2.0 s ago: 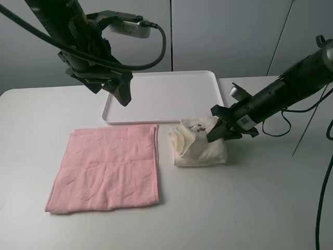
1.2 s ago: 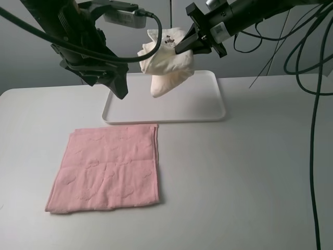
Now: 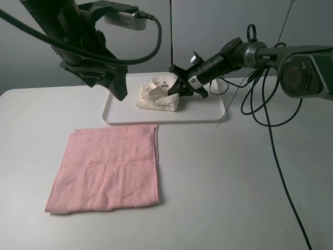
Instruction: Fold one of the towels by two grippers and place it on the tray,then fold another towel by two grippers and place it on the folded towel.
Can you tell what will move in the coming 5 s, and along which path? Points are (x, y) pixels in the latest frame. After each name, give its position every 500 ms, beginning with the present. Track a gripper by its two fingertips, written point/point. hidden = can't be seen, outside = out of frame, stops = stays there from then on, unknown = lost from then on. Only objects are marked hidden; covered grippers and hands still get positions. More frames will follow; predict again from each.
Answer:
left gripper: (122, 101)/(91, 87) (121, 100)/(91, 87) (95, 97)/(68, 80) (52, 108)/(28, 87) (27, 150)/(11, 118) (12, 182)/(7, 145) (11, 224)/(17, 186) (24, 227)/(32, 191) (36, 229)/(43, 193) (44, 231)/(51, 194) (49, 232)/(57, 195)
right gripper: (168, 94)/(171, 96) (160, 85)/(178, 95) (170, 53)/(190, 58) (187, 64)/(209, 64) (176, 123)/(194, 117) (146, 176)/(155, 161) (143, 201)/(151, 186) (136, 199)/(146, 184) (137, 195)/(146, 181) (143, 193)/(150, 179) (147, 191)/(152, 178)

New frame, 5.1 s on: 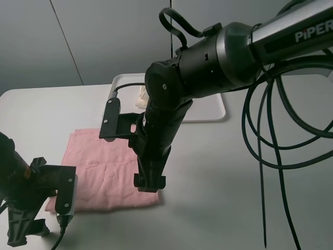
pink towel: (108, 169) (108, 169) (108, 169) (108, 169) (108, 169) (108, 169) (108, 170) (108, 171) (110, 172) (112, 173) (116, 168)
left gripper: (49, 232)/(57, 195) (52, 227)/(58, 191) (50, 230)/(57, 194) (50, 230)/(58, 194) (50, 230)/(58, 194) (50, 230)/(58, 194) (50, 230)/(58, 194) (51, 230)/(58, 194) (52, 229)/(59, 194) (58, 218)/(61, 203) (65, 202)/(67, 195)
right gripper: (147, 191)/(152, 178) (145, 189)/(151, 176) (144, 189)/(151, 176) (145, 202)/(151, 186) (147, 215)/(151, 197) (157, 224)/(157, 204) (155, 221)/(156, 204) (153, 217)/(154, 203) (151, 210)/(152, 205) (151, 209)/(151, 206) (154, 199)/(155, 196)

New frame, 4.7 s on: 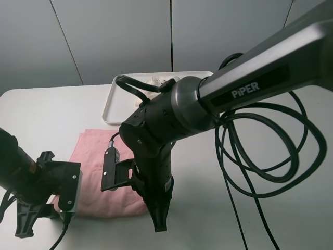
pink towel: (113, 174) (117, 165) (121, 155) (124, 149) (123, 147) (123, 145) (125, 144) stops
left gripper: (60, 214)/(62, 206) (68, 195)/(69, 189) (76, 177)/(77, 172) (79, 161)/(80, 158) (76, 148)/(76, 145) (77, 139)/(76, 136) (89, 135)/(85, 129) (95, 134)/(82, 125) (87, 139)/(62, 136) (83, 143)/(53, 141) (84, 149)/(55, 147)
right gripper: (151, 209)/(151, 206) (156, 194)/(157, 190) (161, 178)/(162, 175) (164, 163)/(166, 161) (164, 151)/(166, 149) (165, 141)/(167, 139) (159, 137)/(173, 131) (154, 140)/(184, 128) (161, 145)/(195, 133) (160, 148)/(195, 136) (156, 152)/(192, 141)

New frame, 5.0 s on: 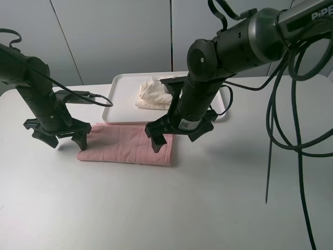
right gripper: (156, 153)/(191, 141) (149, 145)/(185, 136) (149, 151)/(184, 143) (151, 147)/(183, 142) (153, 142)/(182, 140) (153, 144)/(181, 142) (152, 148)/(178, 145) (152, 152)/(176, 148) (154, 151)/(175, 148) (158, 151)/(163, 148) (156, 138)/(161, 135)

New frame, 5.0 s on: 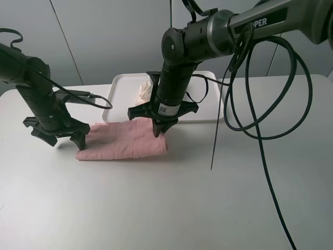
pink towel: (124, 140) (112, 140) (105, 142) (103, 143) (103, 143) (102, 143) (99, 142) (99, 139) stops
left gripper: (82, 150)/(54, 146) (82, 150)/(54, 146) (82, 150)/(54, 146) (82, 150)/(54, 146) (82, 151)/(53, 148) (85, 133)/(56, 131) (87, 111)/(59, 108) (88, 111)/(60, 108) (88, 111)/(60, 109) (85, 110)/(57, 109) (84, 110)/(57, 108)
right gripper: (156, 137)/(161, 134) (132, 132)/(137, 130) (107, 128)/(112, 129) (100, 130)/(106, 132) (100, 133)/(105, 134) (100, 133)/(105, 134) (96, 127)/(101, 130) (86, 117)/(97, 125) (94, 129)/(113, 137) (103, 124)/(123, 132) (114, 131)/(135, 138)

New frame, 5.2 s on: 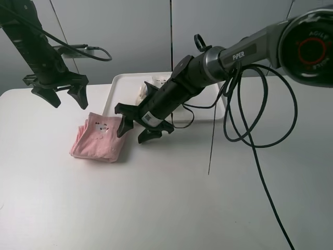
pink towel: (99, 138) (99, 138) (99, 138) (97, 140) (93, 142) (106, 137) (146, 102) (149, 59) (132, 32) (134, 46) (144, 75)
right gripper: (118, 137)/(139, 143) (112, 133)/(132, 140) (108, 135)/(127, 142) (106, 139)/(118, 144) (108, 143)/(112, 144) (116, 131)/(119, 130) (156, 94)/(159, 92) (159, 52)/(162, 52) (142, 25)/(145, 27) (142, 39)/(148, 42) (152, 69)/(160, 73)

